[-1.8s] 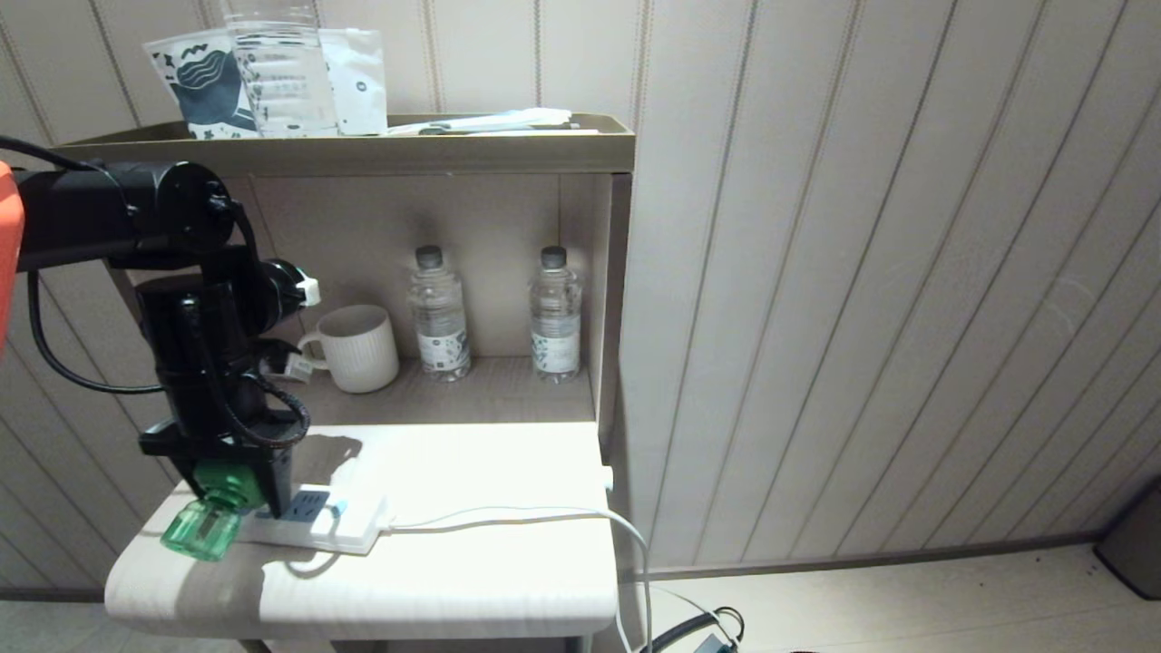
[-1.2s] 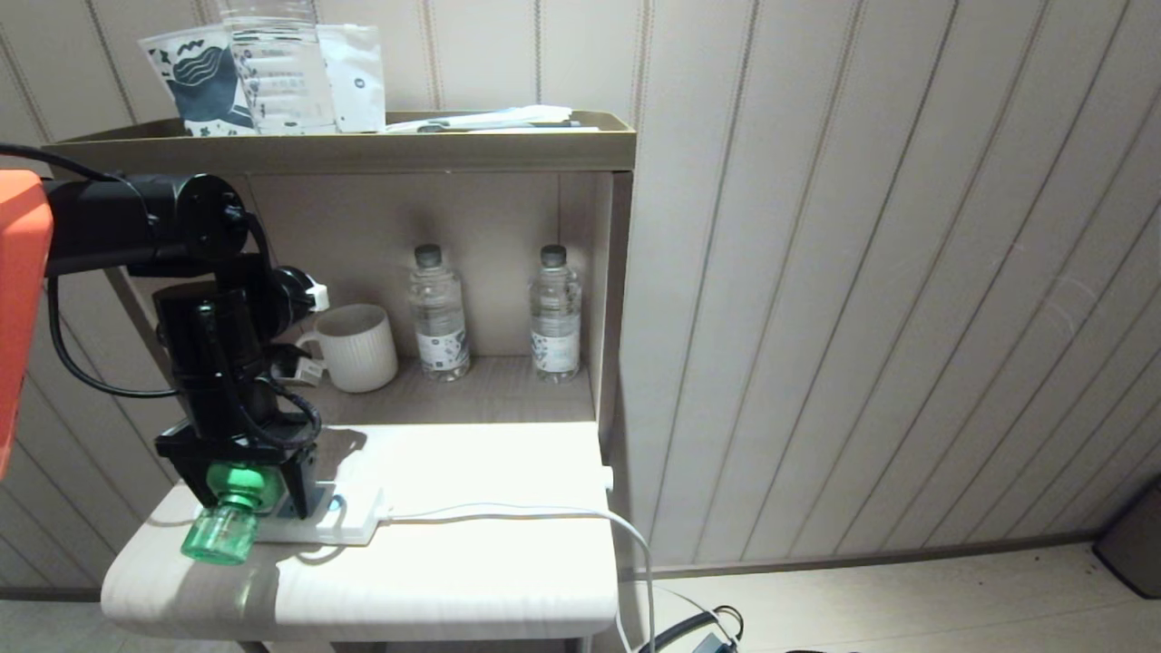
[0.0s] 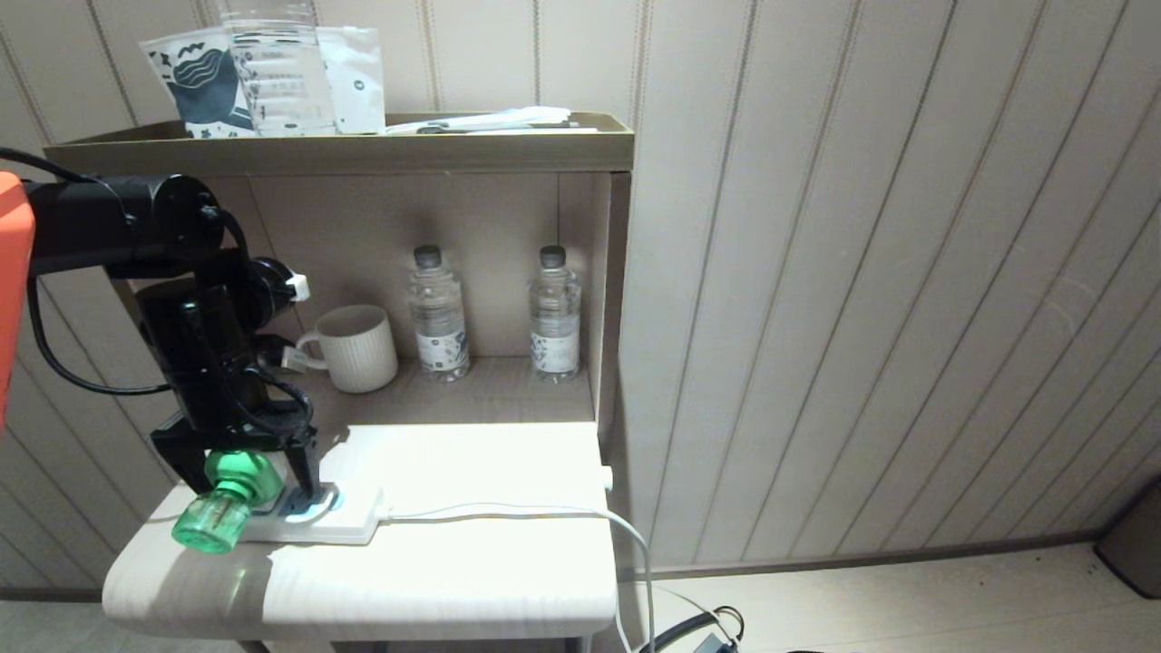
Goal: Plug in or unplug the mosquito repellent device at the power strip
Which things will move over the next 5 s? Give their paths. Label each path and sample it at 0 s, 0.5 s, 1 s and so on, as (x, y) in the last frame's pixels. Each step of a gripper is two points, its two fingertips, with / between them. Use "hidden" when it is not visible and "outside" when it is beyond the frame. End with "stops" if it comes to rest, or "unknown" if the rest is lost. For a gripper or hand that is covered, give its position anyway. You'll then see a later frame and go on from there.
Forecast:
robot's left gripper: (209, 487)/(311, 488) (212, 495)/(315, 494) (218, 491)/(319, 488) (225, 489)/(325, 484) (240, 478)/(336, 473) (242, 464)/(337, 458) (233, 442)/(331, 434) (206, 429)/(312, 420) (188, 465)/(302, 451) (195, 483)/(307, 469) (194, 486)/(307, 473)

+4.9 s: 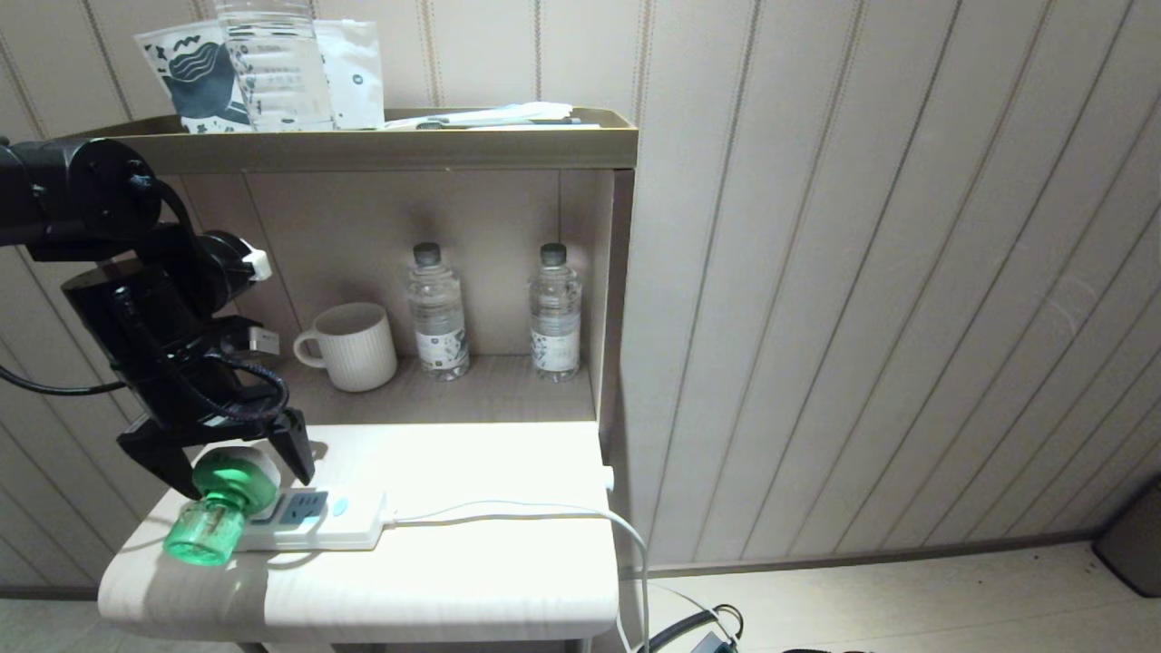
robot's left gripper: (196, 484)/(308, 470) (194, 492)/(306, 481) (192, 488)/(304, 485) (201, 479)/(311, 476) (196, 499)/(309, 494) (202, 501)/(316, 492) (211, 496)/(322, 491) (213, 501)/(323, 494) (223, 496)/(331, 489) (231, 496)/(336, 488) (229, 505)/(334, 497)

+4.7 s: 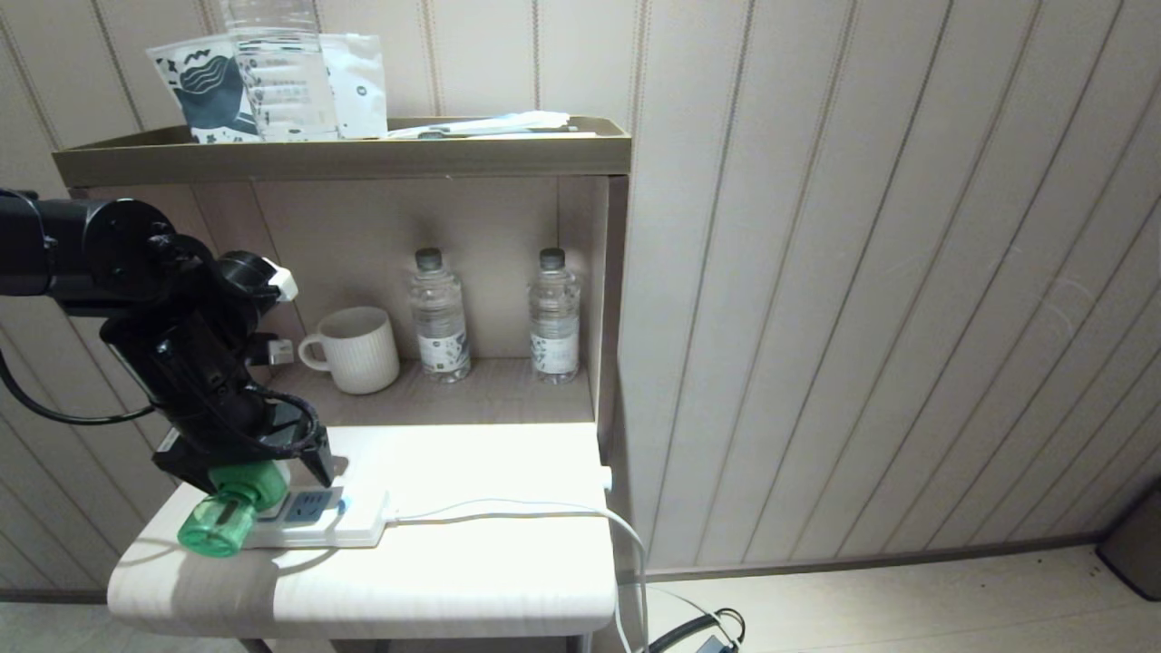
robot's left gripper: (230, 499)/(335, 491) (230, 507)/(335, 499) (234, 513)/(338, 504) (235, 520)/(339, 512) (239, 520)/(342, 511) (245, 520)/(345, 512) (242, 518)/(344, 509) (235, 507)/(339, 496) (225, 497)/(331, 485) (216, 484)/(324, 472) (210, 452)/(319, 440)

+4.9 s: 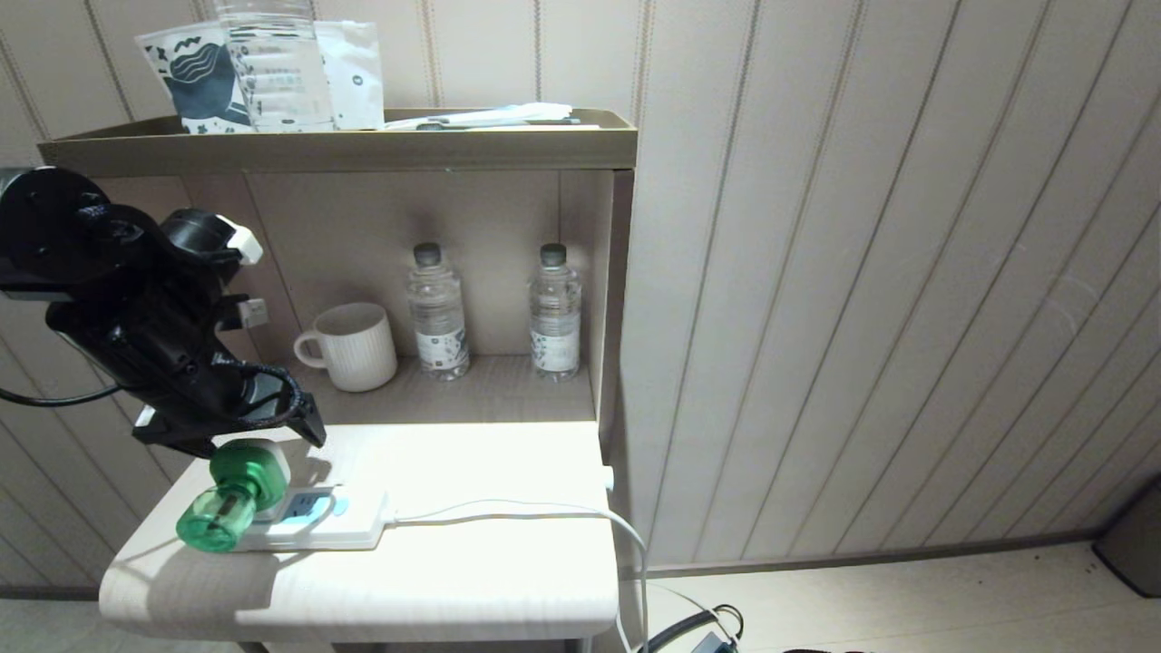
robot's left gripper: (213, 463)/(322, 451) (185, 430)/(302, 419) (168, 403)/(283, 390) (182, 346)/(187, 346) (93, 374)/(97, 374) outside outside outside outside outside outside

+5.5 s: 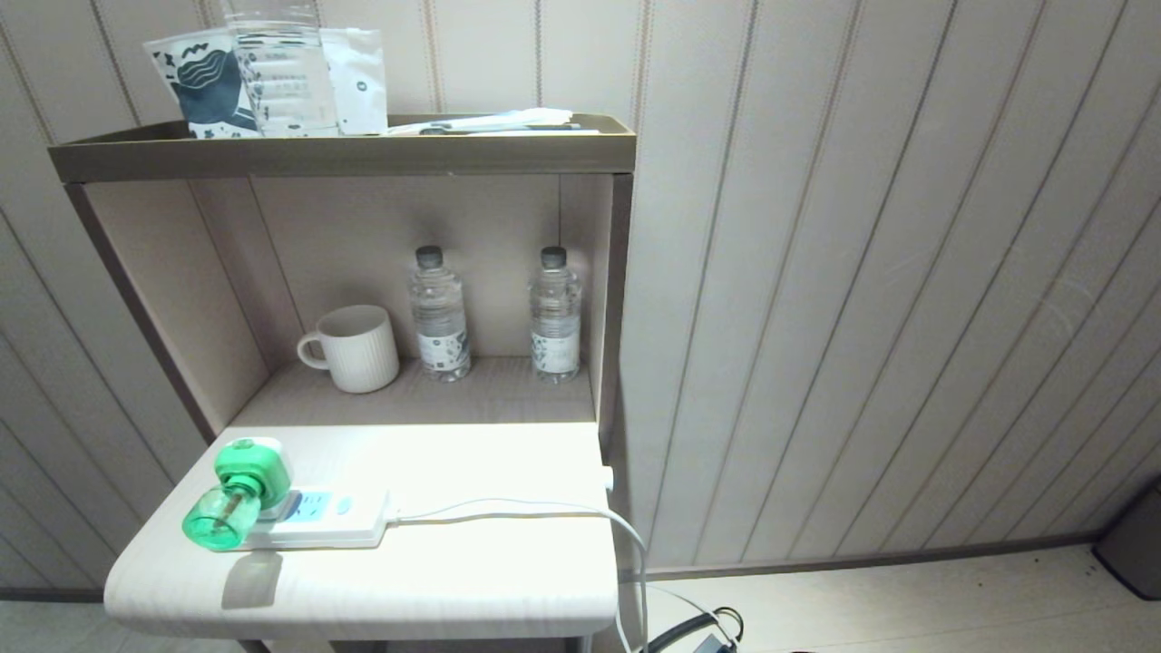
green mosquito repellent device: (241, 492) (241, 492) (241, 492) (241, 492) (241, 492) (241, 492) (241, 492) (241, 492) (241, 492) (285, 476) (391, 443)
white power strip: (297, 519) (297, 519) (297, 519) (297, 519) (297, 519) (297, 519) (297, 519) (297, 519) (297, 519) (336, 505) (431, 479)

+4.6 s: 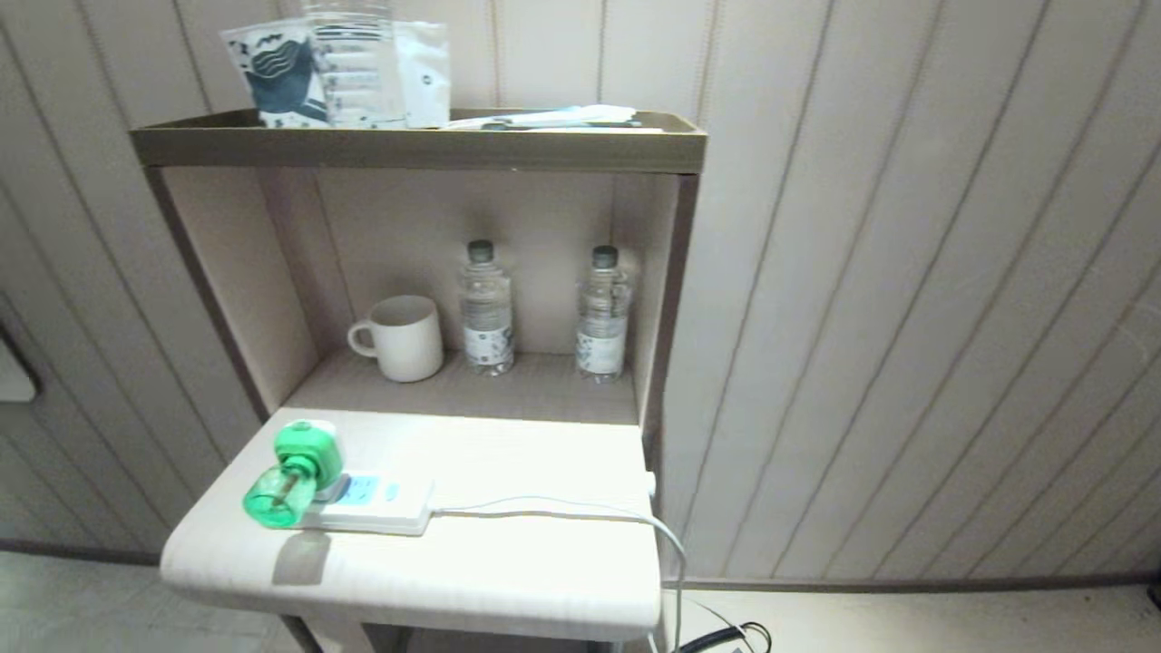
green mosquito repellent device: (297, 472) (415, 436) (424, 434) (395, 444) (271, 487) (221, 504) (234, 504) (329, 506) (367, 505) (367, 506) (450, 508)
white power strip: (346, 501) (452, 473) (460, 472) (432, 480) (323, 517) (279, 531) (291, 532) (375, 533) (407, 532) (406, 533) (479, 535)

